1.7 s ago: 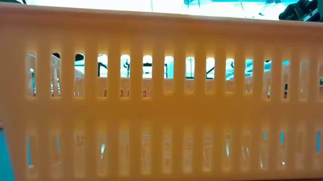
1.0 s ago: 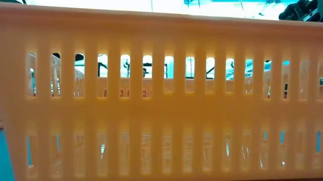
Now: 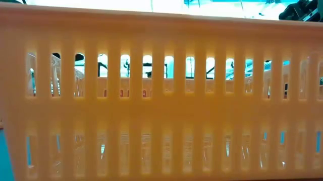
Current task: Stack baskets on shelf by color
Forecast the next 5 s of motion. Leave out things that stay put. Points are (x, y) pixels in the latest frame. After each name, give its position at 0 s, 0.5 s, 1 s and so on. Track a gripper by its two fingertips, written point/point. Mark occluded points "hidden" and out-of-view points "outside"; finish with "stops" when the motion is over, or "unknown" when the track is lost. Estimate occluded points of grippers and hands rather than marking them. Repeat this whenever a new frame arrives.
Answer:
left gripper: (71, 83)/(58, 83) (71, 83)/(58, 83) (71, 83)/(58, 83) (71, 83)/(58, 83) (67, 79)/(53, 79) (61, 73)/(44, 73) (54, 67)/(35, 67) (49, 58)/(25, 58) (46, 50)/(19, 50) (52, 52)/(23, 52) (57, 53)/(27, 53)
right gripper: (278, 75)/(295, 75) (278, 75)/(295, 75) (278, 75)/(295, 75) (278, 75)/(295, 75) (273, 64)/(291, 66) (265, 44)/(285, 51) (257, 24)/(279, 36) (269, 26)/(293, 34) (281, 31)/(306, 35) (272, 22)/(295, 31) (262, 13)/(285, 28)

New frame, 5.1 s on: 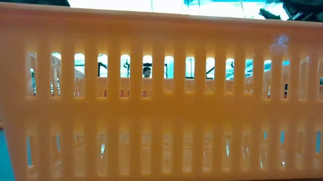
left gripper: (58, 53)/(28, 53) (64, 67)/(33, 67) (70, 80)/(39, 80) (69, 87)/(38, 87) (62, 96)/(36, 96) (57, 100)/(41, 100) (56, 101)/(45, 101) (53, 90)/(44, 90) (53, 76)/(46, 76) (69, 55)/(61, 55) (89, 35)/(81, 35)
right gripper: (260, 11)/(283, 28) (266, 37)/(290, 46) (271, 63)/(296, 64) (271, 78)/(296, 78) stops

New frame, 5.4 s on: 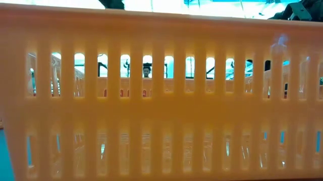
black spiral notebook: hidden (140, 73) (131, 86) (130, 90) hidden hidden hidden hidden hidden hidden hidden
left gripper: (121, 33)/(114, 33) (137, 73)/(130, 73) (132, 86)/(122, 86) (134, 85)/(116, 85) (138, 69)/(115, 69) (141, 53)/(114, 53) (141, 60)/(114, 60) (140, 67)/(114, 67) (136, 75)/(114, 75) (128, 73)/(108, 73) (121, 80)/(106, 80)

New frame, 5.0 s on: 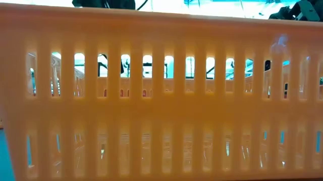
red notebook: hidden hidden hidden hidden hidden hidden hidden hidden (71, 52) (113, 37) (158, 44)
left gripper: (121, 80)/(106, 80) (122, 84)/(107, 84) (123, 87)/(108, 87) (116, 70)/(97, 70) (103, 62)/(79, 62) (88, 85)/(61, 85) (87, 96)/(62, 96) (80, 98)/(66, 98) (76, 65)/(68, 65) (117, 31)/(110, 31) (160, 39)/(153, 39)
right gripper: (270, 80)/(295, 80) (270, 80)/(295, 80) (270, 80)/(295, 80) (270, 82)/(295, 82) (270, 74)/(295, 74) (270, 53)/(295, 53) (272, 60)/(297, 60) (273, 66)/(298, 66) (273, 69)/(298, 69) (273, 72)/(298, 72) (271, 75)/(297, 75)

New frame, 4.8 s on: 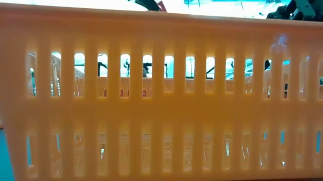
red notebook: (155, 21) (161, 71) (161, 88) (161, 90) hidden hidden hidden hidden hidden hidden hidden
brown spiral notebook: (10, 122) (10, 122) (10, 122) (10, 122) (10, 122) (10, 122) (10, 122) (10, 122) (10, 122) (10, 122) (16, 105)
left gripper: (159, 18)/(151, 18) (162, 64)/(154, 64) (164, 83)/(154, 83) (167, 83)/(149, 83) (169, 83)/(146, 83) (151, 68)/(126, 68) (132, 54)/(106, 54) (100, 53)/(71, 53) (46, 72)/(16, 72) (29, 98)/(7, 98) (28, 91)/(16, 91)
right gripper: (273, 73)/(298, 73) (270, 78)/(295, 78) (270, 80)/(295, 80) (270, 80)/(295, 80) (270, 80)/(295, 80) (270, 80)/(295, 80) (270, 80)/(295, 80) (271, 75)/(296, 75) (272, 61)/(297, 61) (273, 58)/(298, 58) (273, 58)/(298, 58)

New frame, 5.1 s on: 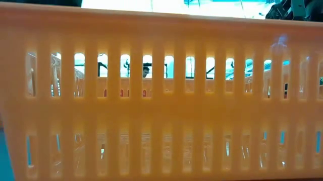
brown spiral notebook: (18, 101) (95, 22) hidden (191, 76) (192, 82) (195, 93) hidden hidden hidden hidden hidden
left gripper: (28, 88)/(18, 88) outside (174, 30)/(166, 30) (185, 51)/(177, 51) (194, 73)/(185, 73) (196, 85)/(187, 85) (197, 90)/(186, 90) (199, 90)/(182, 90) (198, 70)/(174, 70) (185, 40)/(159, 40) (167, 30)/(141, 30)
right gripper: (273, 58)/(298, 58) (271, 65)/(296, 65) (253, 38)/(276, 48) (242, 9)/(249, 22) (242, 4)/(240, 15) (242, 5)/(239, 17) (247, 0)/(241, 10) (248, 0)/(242, 9) (251, 0)/(242, 8) (258, 0)/(243, 4) (262, 0)/(246, 0)

